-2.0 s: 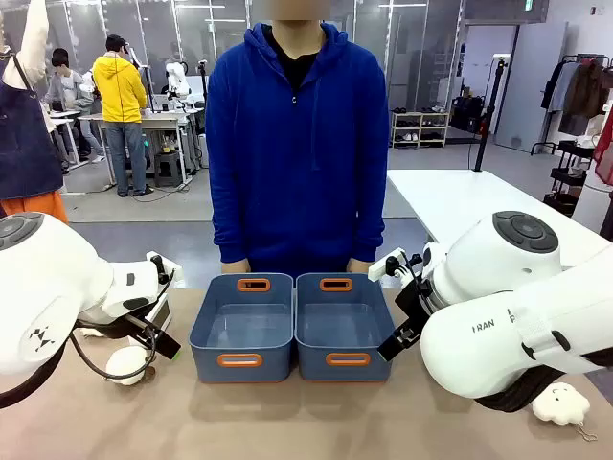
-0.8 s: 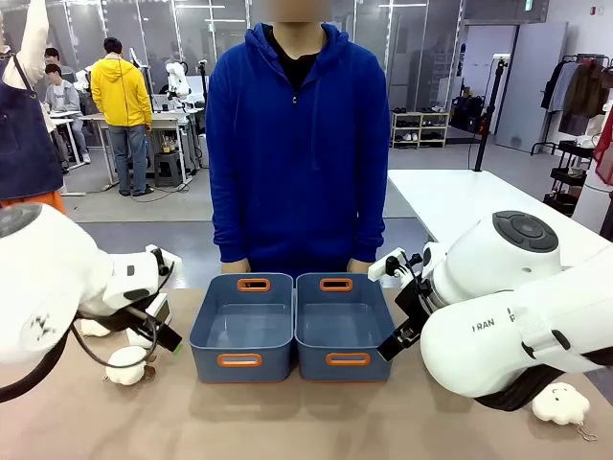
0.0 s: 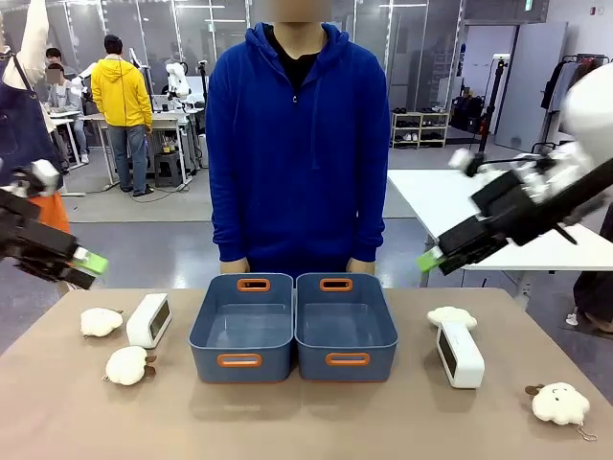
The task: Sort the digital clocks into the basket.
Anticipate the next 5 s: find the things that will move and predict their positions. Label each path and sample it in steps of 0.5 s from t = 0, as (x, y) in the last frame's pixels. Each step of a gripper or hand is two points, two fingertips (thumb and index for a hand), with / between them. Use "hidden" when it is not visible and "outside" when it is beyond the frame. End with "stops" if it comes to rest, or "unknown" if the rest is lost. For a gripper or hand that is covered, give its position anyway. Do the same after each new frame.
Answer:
white cloud plush: (102, 322) (102, 322) (102, 322) (102, 322) (102, 322) (109, 321) (144, 276) (223, 241) (250, 328) stops
hand on the left: (245, 281)/(237, 287) (246, 281)/(237, 287) (241, 278)/(232, 286) (234, 276)/(225, 283) (145, 284)/(127, 296) (130, 310)/(107, 327) (151, 268)/(134, 280) (232, 232)/(212, 259) (266, 315)/(257, 340) (271, 289)/(255, 309) (259, 282)/(251, 290)
hand on the right: (350, 279)/(357, 287) (350, 280)/(358, 288) (349, 280)/(356, 288) (346, 280)/(354, 288) (341, 275)/(348, 284) (340, 270)/(347, 278) (352, 279)/(359, 288) (374, 284)/(382, 290) (393, 282)/(398, 287) (385, 281)/(390, 287) (356, 270)/(363, 277)
robot's left gripper: (103, 271)/(93, 283) outside/(0, 280) outside outside stops
robot's right gripper: (442, 270)/(421, 265) (529, 247)/(538, 209) (566, 270)/(571, 232) (567, 272)/(572, 233) (566, 272)/(571, 234) (566, 272)/(572, 233) (566, 272)/(572, 233) (566, 272)/(572, 233) (566, 272)/(573, 233) (556, 281)/(544, 246) (506, 310)/(468, 288)

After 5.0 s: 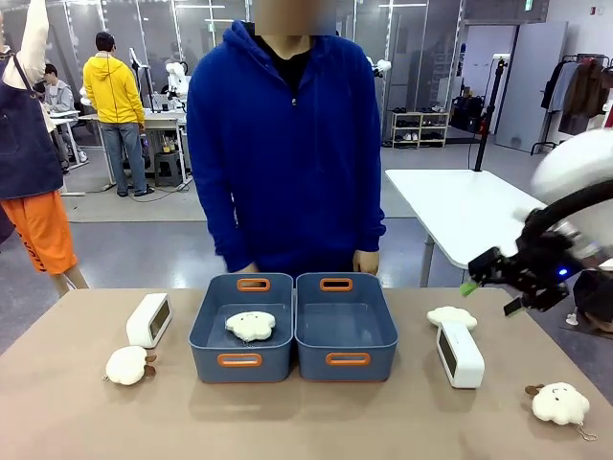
white digital clock: (460, 355) (460, 355) (460, 355) (460, 352) (455, 338) (432, 298) (443, 268) (483, 252) (523, 235) (539, 226) (457, 244)
white cloud plush: (452, 319) (452, 319) (452, 319) (452, 319) (452, 319) (452, 319) (439, 320) (371, 323) (304, 325) (249, 328) (244, 332)
hand on the left: (259, 282)/(251, 290) outside outside (272, 281)/(263, 289) (285, 276)/(276, 284) (284, 274)/(276, 283) (276, 272)/(269, 278) (265, 271)/(257, 277) (253, 269)/(246, 275) (243, 268)/(237, 273) outside
hand on the right: (356, 270)/(363, 277) (362, 269)/(370, 276) (372, 274)/(380, 281) (389, 284)/(396, 289) (391, 278)/(397, 285) (393, 260)/(395, 274) (414, 315)/(434, 336) (347, 310)/(361, 334) (280, 304)/(288, 331) (227, 300)/(230, 330) outside
robot's right gripper: (506, 310)/(468, 288) (496, 344)/(454, 325) (483, 364)/(450, 354) (465, 361)/(449, 357) (472, 345)/(449, 339) (426, 304)/(403, 300) (475, 267)/(454, 258) (567, 224)/(549, 209) (564, 231)/(546, 216) (550, 240)/(532, 227) (485, 259)/(465, 252)

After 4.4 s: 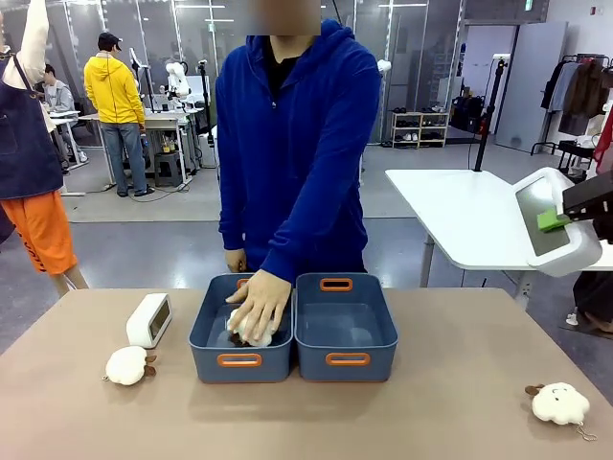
white digital clock: (556, 222) (473, 240) (391, 258) (351, 274) (352, 302) (353, 322) (353, 328) stops
white cloud plush: (250, 328) (245, 331) (240, 334) stops
hand on the left: (243, 268)/(237, 273) outside outside outside outside (268, 276)/(259, 284) (267, 274)/(260, 283) (244, 279)/(236, 287) (203, 261)/(202, 270) (181, 308)/(169, 327) (160, 356)/(136, 383)
hand on the right: (227, 300)/(230, 330) outside outside outside outside outside outside outside outside outside (338, 276)/(346, 285)
robot's right gripper: (557, 237)/(539, 224) (496, 255)/(475, 247) (394, 268)/(372, 267) (364, 277)/(343, 278) (361, 312)/(341, 314) (374, 314)/(336, 317) (375, 311)/(336, 314) (374, 315)/(335, 317) (376, 296)/(337, 293) (422, 276)/(396, 254) (478, 308)/(469, 279)

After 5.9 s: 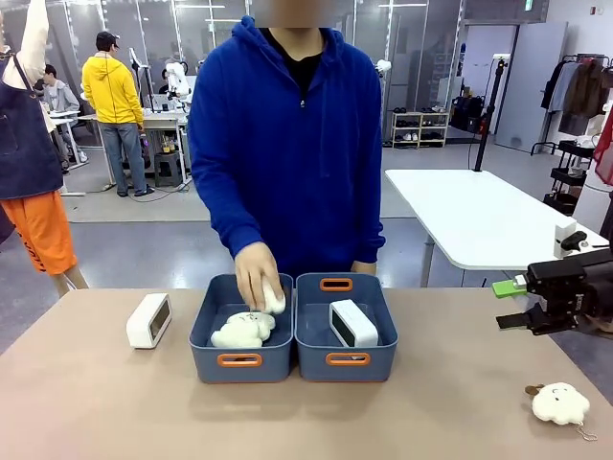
white digital clock: (149, 320) (149, 320) (149, 320) (149, 320) (149, 320) (146, 318) (141, 306) (131, 293) (191, 265) (259, 253) (305, 275)
white cloud plush: (269, 295) (269, 315) (274, 310) (279, 307) stops
white cloud plush: (559, 403) (559, 403) (559, 403) (559, 403) (559, 403) (559, 403) (559, 403) (559, 403) (558, 405) (551, 396) (533, 379)
hand on the left: (281, 297)/(262, 309) (277, 312)/(254, 316) (278, 294)/(263, 300) (262, 284)/(253, 293) (211, 299)/(201, 308) outside (262, 280)/(253, 288) (268, 273)/(260, 280) (274, 266)/(270, 271) (274, 257)/(269, 264) (271, 255)/(266, 263)
hand on the right: (352, 280)/(360, 288) (361, 276)/(368, 284) (360, 273)/(367, 280) (360, 269)/(367, 276) (365, 266)/(372, 274) (376, 274)/(382, 281) (432, 286)/(440, 295) (484, 322)/(512, 333) (500, 376)/(542, 394) (511, 378)/(564, 399) (513, 379)/(532, 399)
robot's left gripper: outside (51, 268)/(22, 291) (124, 280)/(86, 291) (156, 294)/(118, 302) (157, 317)/(135, 322) (151, 324)/(139, 326) (147, 308)/(125, 311) (124, 302)/(105, 308) (176, 277)/(167, 280) (261, 262)/(248, 265) (311, 283)/(295, 289)

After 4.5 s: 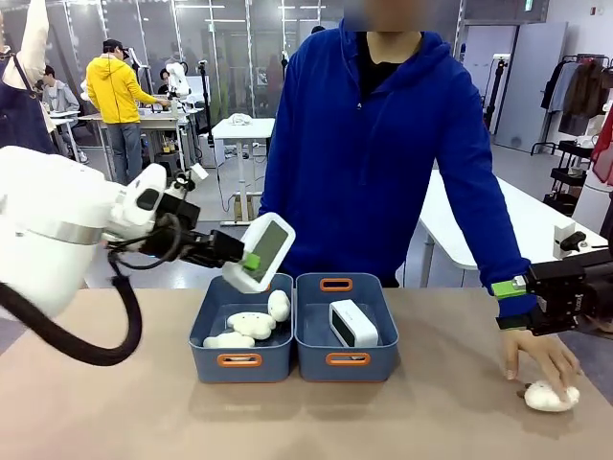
white digital clock: (259, 253) (305, 275) (311, 294) (315, 330) (321, 332) stops
white cloud plush: (551, 396) (533, 379) (460, 316) (409, 267) (363, 258) (299, 274) (242, 308) stops
hand on the left: (274, 257)/(269, 264) (271, 255)/(266, 263) outside outside outside (244, 283)/(235, 291) (234, 282)/(226, 289) (231, 285)/(223, 292) outside outside (278, 283)/(269, 290)
hand on the right: (511, 378)/(564, 399) (513, 379)/(532, 399) (459, 310)/(460, 334) (407, 256)/(409, 283) (358, 246)/(362, 274) (289, 264)/(296, 288) (228, 303)/(239, 318) (239, 259)/(248, 272) (372, 268)/(376, 275) (374, 257)/(377, 264) (393, 279)/(398, 285)
robot's left gripper: (261, 262)/(248, 265) (311, 283)/(295, 289) (323, 301)/(307, 310) (329, 300)/(299, 317) (305, 297)/(273, 313) (138, 290)/(120, 304) outside (11, 306)/(5, 320) stops

